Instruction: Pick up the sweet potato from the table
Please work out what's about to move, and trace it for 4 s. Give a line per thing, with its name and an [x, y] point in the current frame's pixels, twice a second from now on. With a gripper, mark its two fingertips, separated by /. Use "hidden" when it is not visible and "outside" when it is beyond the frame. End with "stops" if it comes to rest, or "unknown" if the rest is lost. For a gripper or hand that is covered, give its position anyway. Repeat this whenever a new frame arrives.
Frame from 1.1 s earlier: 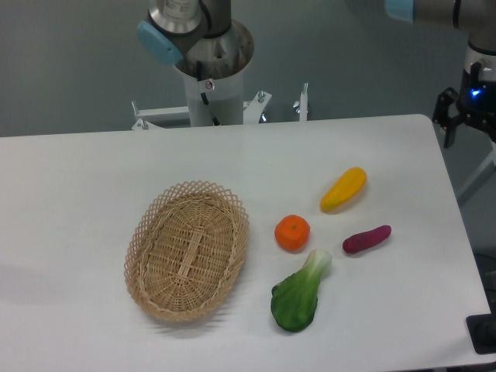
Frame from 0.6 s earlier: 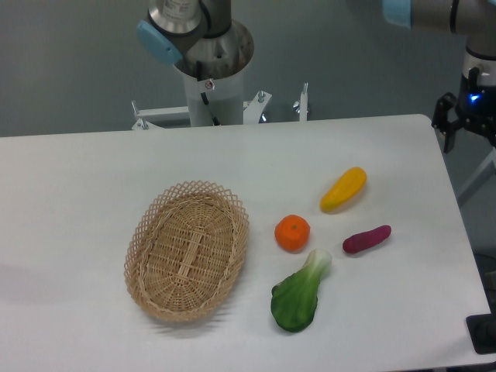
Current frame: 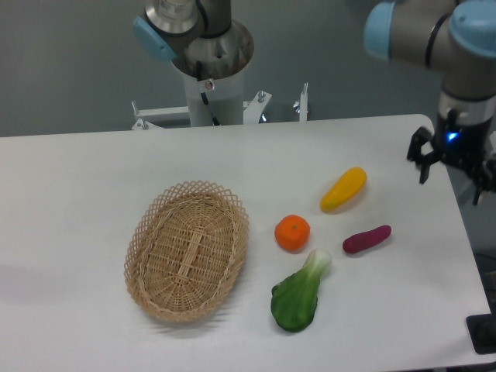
purple sweet potato: [367, 239] [367, 239] [367, 239] [367, 239] [367, 241] [374, 246] [386, 245] [391, 229] [398, 218]
gripper: [474, 197]/[424, 179] [435, 241]/[391, 222] [407, 250]/[371, 225] [395, 247]/[362, 222] [386, 245]/[366, 230] [384, 241]/[375, 234] [404, 239]/[395, 232] [401, 226]/[390, 220] [411, 211]/[398, 206]

